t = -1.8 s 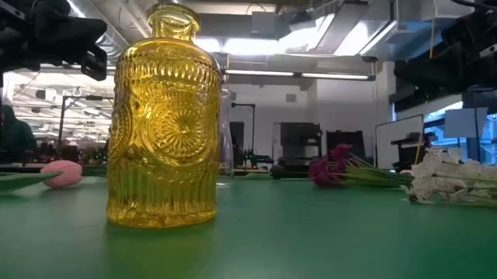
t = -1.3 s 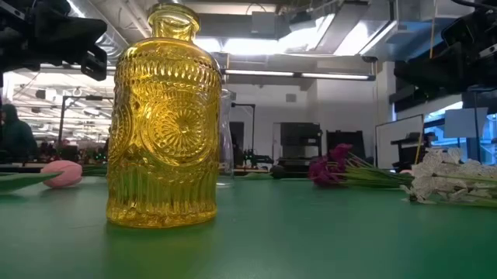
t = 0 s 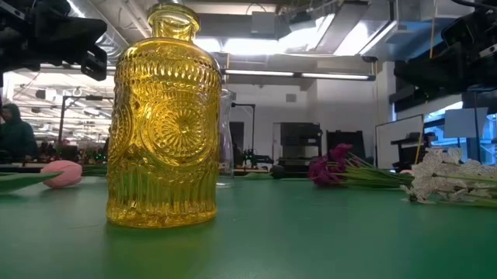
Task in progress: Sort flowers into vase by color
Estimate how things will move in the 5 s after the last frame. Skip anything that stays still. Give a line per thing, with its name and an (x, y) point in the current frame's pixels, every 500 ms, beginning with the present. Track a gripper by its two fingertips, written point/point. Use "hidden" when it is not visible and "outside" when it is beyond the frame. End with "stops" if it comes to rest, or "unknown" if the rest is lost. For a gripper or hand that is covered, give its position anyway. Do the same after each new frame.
robot's left gripper: (101, 25)/(101, 25) (101, 25)/(101, 25) (101, 25)/(101, 25) (101, 25)/(101, 25) (102, 26)/(102, 26) (106, 13)/(106, 13) (133, 48)/(132, 44) (144, 91)/(145, 83) (126, 132)/(130, 128) (114, 142)/(118, 141) (102, 160)/(106, 159)

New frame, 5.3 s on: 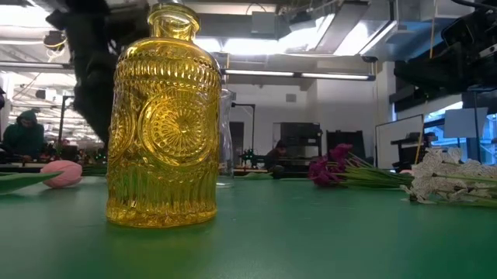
white flower bunch: (101, 170) (101, 170) (101, 170) (101, 170) hidden hidden hidden (218, 16) (228, 27) (230, 40) (229, 52)
robot's left gripper: (113, 140)/(119, 137) (92, 151)/(101, 153) (89, 172)/(98, 176) (90, 173)/(94, 174) (112, 150)/(112, 150) (192, 16)/(192, 16) outside (224, 19)/(224, 19) (224, 39)/(225, 35) (221, 45)/(223, 39) (203, 46)/(207, 31)

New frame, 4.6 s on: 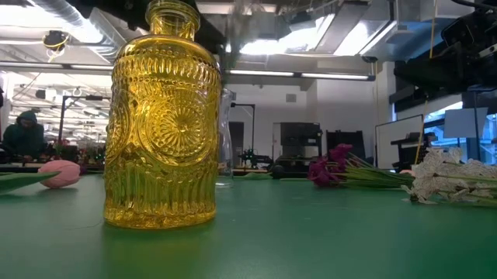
white flower bunch: (231, 43) (228, 55) (228, 63) (233, 65) stops
purple flower bunch: (356, 170) (356, 170) (356, 170) (356, 170) (356, 170) (356, 170) (356, 170) (356, 170) (353, 171) (350, 172) (350, 162)
robot's left gripper: (220, 49)/(223, 41) (195, 40)/(199, 25) (152, 43)/(155, 29) (128, 65)/(140, 61) (151, 63)/(160, 55) (174, 32)/(174, 13) (186, 19)/(188, 2) (173, 41)/(176, 25) (162, 45)/(164, 28) stops
robot's right gripper: (395, 76)/(394, 77) (395, 76)/(394, 77) (395, 76)/(394, 77) (395, 76)/(394, 77) (395, 76)/(394, 77) (393, 57)/(391, 58) (391, 34)/(390, 35) (368, 55)/(368, 56) (400, 153)/(398, 154) (386, 180)/(387, 174) (375, 189)/(377, 188)

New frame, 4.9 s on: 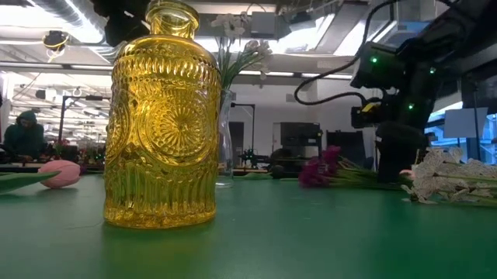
purple flower bunch: (348, 172) (361, 120) (374, 68) (387, 16) hidden hidden hidden (177, 2) (180, 16) (182, 49) (182, 74)
robot's left gripper: (161, 46)/(164, 29) (161, 46)/(164, 29) (160, 47)/(164, 30) (162, 45)/(166, 28) (163, 45)/(166, 29) (165, 50)/(169, 35) (167, 61)/(170, 48) (163, 61)/(166, 47) (163, 61)/(166, 47) (163, 61)/(166, 47) (160, 64)/(163, 51)
robot's right gripper: (376, 189)/(378, 188) (374, 185)/(374, 185) (359, 125)/(359, 125) outside outside outside outside outside outside outside outside

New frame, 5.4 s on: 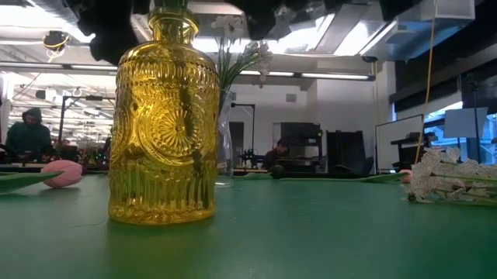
black tulip: hidden hidden hidden hidden (9, 170) hidden hidden (36, 17) (70, 21) (104, 24) (132, 27)
robot's left gripper: (140, 76)/(141, 64) (41, 56)/(42, 32) outside outside outside outside outside (55, 8)/(55, 7) outside outside (158, 5)/(158, 5)

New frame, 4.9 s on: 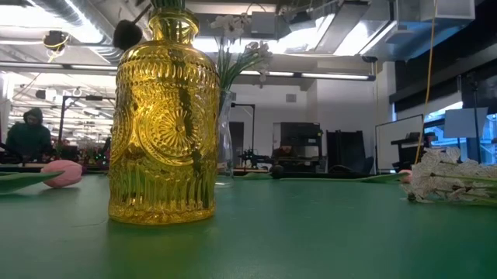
black tulip: (134, 27) (119, 29) (105, 27) (97, 21) (88, 17) hidden hidden hidden hidden hidden hidden
robot's left gripper: outside (148, 19)/(148, 19) (136, 9)/(136, 9) (134, 1)/(134, 1) outside outside outside outside outside outside outside

